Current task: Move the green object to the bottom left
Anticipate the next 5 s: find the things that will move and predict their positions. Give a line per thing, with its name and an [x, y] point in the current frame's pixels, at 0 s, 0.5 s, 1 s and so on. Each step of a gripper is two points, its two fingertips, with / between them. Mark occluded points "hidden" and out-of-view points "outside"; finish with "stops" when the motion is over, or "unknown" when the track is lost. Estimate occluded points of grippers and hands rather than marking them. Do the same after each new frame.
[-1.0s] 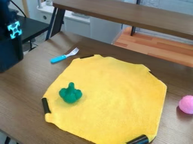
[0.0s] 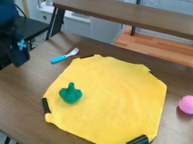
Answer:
green toy broccoli: [71, 94] [71, 94] [71, 94] [71, 94] [72, 94] [74, 97] [99, 98] [130, 100] [164, 106] [178, 134] [187, 143]
black robot gripper: [2, 63]/[22, 64] [22, 71]/[41, 75] [42, 79]/[60, 85] [58, 83]/[75, 91] [67, 87]/[78, 93] [71, 92]/[80, 96] [96, 92]/[106, 97] [127, 92]/[137, 99] [160, 100]/[172, 106] [171, 108]/[189, 123] [164, 112]/[186, 128]

